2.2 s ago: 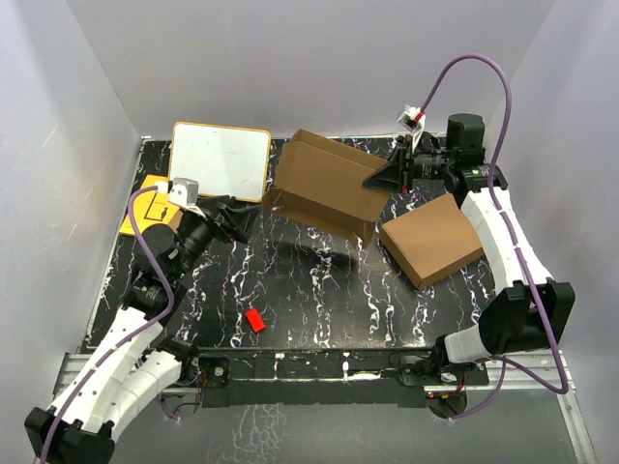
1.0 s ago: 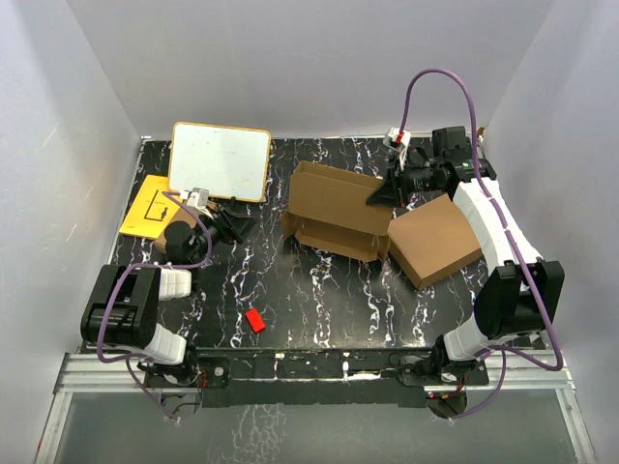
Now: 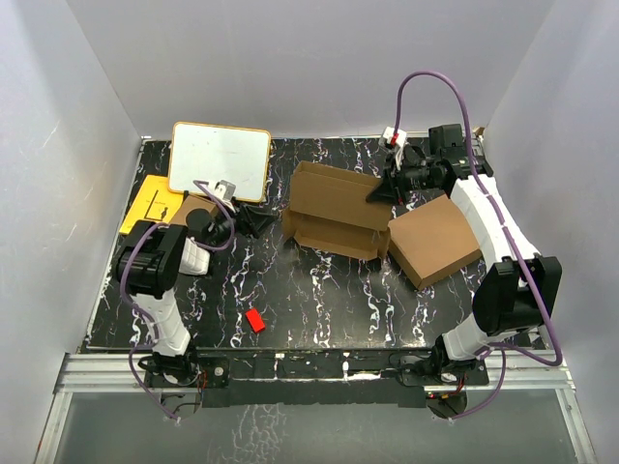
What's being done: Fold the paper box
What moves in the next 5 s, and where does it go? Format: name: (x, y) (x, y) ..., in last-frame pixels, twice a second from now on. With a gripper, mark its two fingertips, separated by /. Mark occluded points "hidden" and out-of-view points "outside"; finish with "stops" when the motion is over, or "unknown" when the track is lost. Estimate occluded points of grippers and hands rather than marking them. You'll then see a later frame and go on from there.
robot's left gripper: (266, 210)/(277, 216) (276, 207)/(286, 216) (282, 213)/(291, 223) (286, 215)/(295, 227) (289, 214)/(298, 229) (293, 220)/(305, 233) (293, 220)/(306, 230) (297, 221)/(302, 224) (294, 224)/(296, 225) (289, 228)/(296, 231) (285, 225)/(294, 229)

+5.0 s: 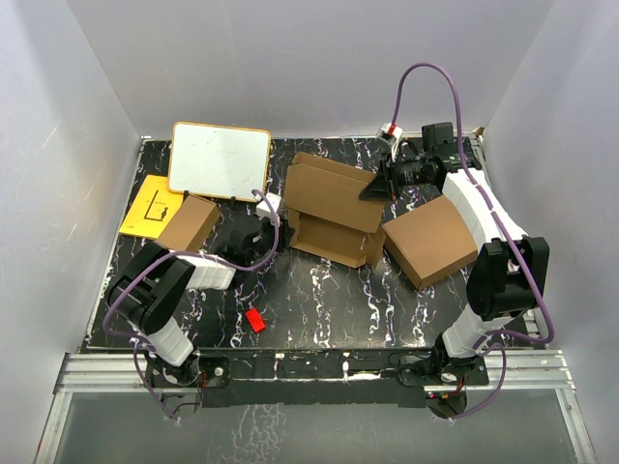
unfolded brown cardboard box: (334, 210) (333, 209) (333, 208) (332, 208) (331, 209) (330, 210) (324, 216) (316, 224) (310, 244) stops
robot's left gripper: (285, 225)/(293, 229) (291, 223)/(293, 224) (288, 221)/(289, 222) (286, 224)/(291, 225) (276, 219)/(296, 224) (264, 233)/(287, 239) (243, 215)/(270, 217) (240, 196)/(263, 194) (233, 204)/(258, 204) (234, 213)/(250, 207) (245, 212)/(257, 209)
robot's right gripper: (359, 196)/(359, 195) (359, 195)/(360, 194) (358, 193)/(358, 192) (356, 195)/(357, 194) (356, 195)/(357, 194) (355, 197)/(355, 196) (354, 194)/(354, 193) (348, 199)/(348, 199) (332, 213)/(332, 213) (328, 209)/(328, 208) (329, 211)/(331, 207)

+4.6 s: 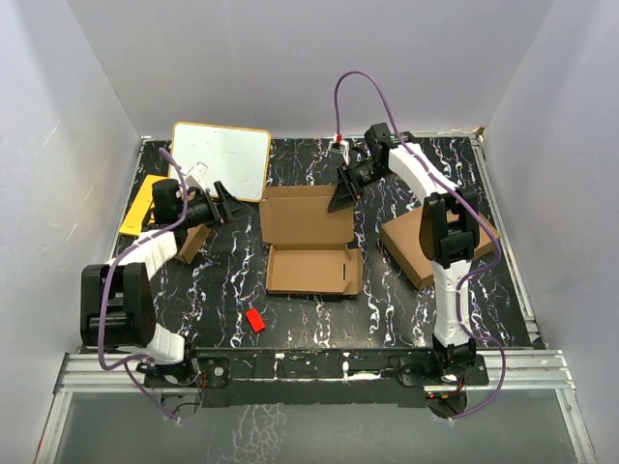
unfolded brown cardboard box: (309, 242) (310, 243) (311, 245) (313, 246) (314, 247) (310, 241) (302, 234) stops
robot's left gripper: (239, 216)/(253, 210) (252, 215)/(264, 213) (271, 208)/(276, 209) (280, 207)/(280, 207) (278, 208)/(278, 208) (264, 211)/(264, 211) (252, 213)/(253, 214) stops
robot's right gripper: (328, 209)/(329, 208) (329, 211)/(332, 206) (329, 211)/(332, 206) (329, 213)/(333, 208) (340, 208)/(347, 197) (357, 240)/(365, 223) (354, 233)/(364, 222) (348, 222)/(356, 214) (343, 229)/(351, 220) (345, 231)/(350, 224) (346, 225)/(348, 219)

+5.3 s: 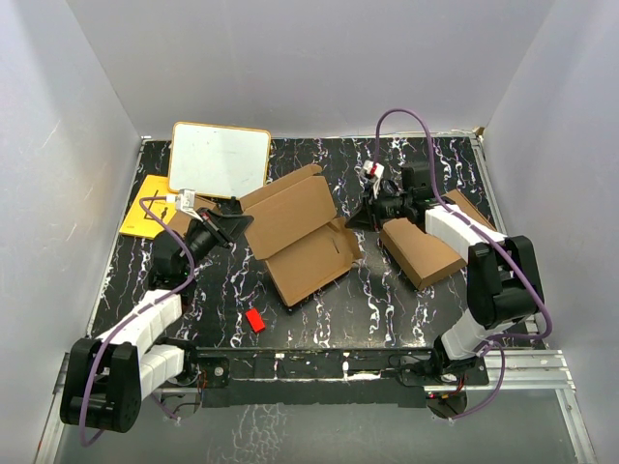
unfolded brown cardboard box: (300, 235) (301, 236) (302, 238) (303, 241) (305, 245) (306, 247) (307, 251) (306, 252) (304, 251) stops
robot's left gripper: (251, 215)/(252, 215) (252, 217)/(253, 217) (253, 217)/(254, 217) (257, 220)/(258, 220) (260, 224)/(261, 224) (260, 227)/(260, 227) (259, 230)/(260, 230) stops
robot's right gripper: (345, 224)/(346, 222) (340, 228)/(341, 227) (337, 234)/(338, 233) (331, 237)/(332, 236) (325, 243)/(326, 242) (321, 243)/(322, 242) (324, 242)/(325, 241) (350, 253)/(350, 236) (370, 296)/(369, 275) (361, 289)/(361, 274) (355, 286)/(355, 277)

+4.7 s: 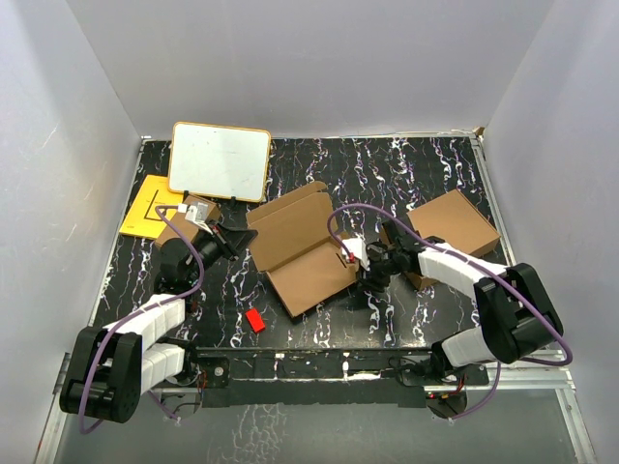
unfolded brown cardboard box: (301, 248) (301, 250) (301, 252) (301, 253) (302, 252) (305, 251) (306, 250) (308, 232) (311, 217) (314, 230) (313, 240)
robot's left gripper: (256, 230)/(257, 230) (256, 232)/(257, 232) (256, 233)/(257, 233) (256, 233)/(257, 233) (254, 231)/(255, 232) (257, 231)/(258, 231) (258, 230)/(259, 231) (258, 217)/(259, 218) (268, 201)/(269, 202) (274, 212)/(275, 213) (271, 224)/(271, 226)
robot's right gripper: (357, 289)/(358, 277) (355, 286)/(355, 277) (354, 286)/(353, 280) (352, 285)/(352, 282) (366, 273)/(365, 254) (359, 244)/(368, 232) (351, 244)/(355, 239) (355, 229)/(356, 228) (359, 216)/(360, 215) (358, 225)/(359, 223) (356, 237)/(357, 235)

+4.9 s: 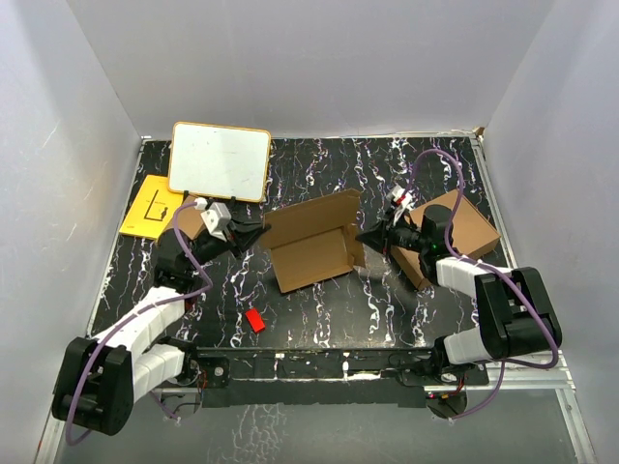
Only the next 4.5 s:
unfolded brown cardboard box: (313, 240) (314, 236) (314, 218) (314, 226) (315, 235) stops
robot's left gripper: (271, 223)/(271, 225) (273, 223)/(274, 224) (276, 199)/(277, 200) (274, 210)/(275, 211) (273, 215)/(274, 217) stops
robot's right gripper: (356, 236)/(357, 234) (356, 234)/(357, 233) (352, 211)/(353, 209) (351, 222)/(353, 220) (368, 226)/(375, 206) (372, 193)/(378, 186) (358, 219)/(361, 212) (355, 234)/(355, 222) (351, 244)/(352, 230) (344, 243)/(345, 230)

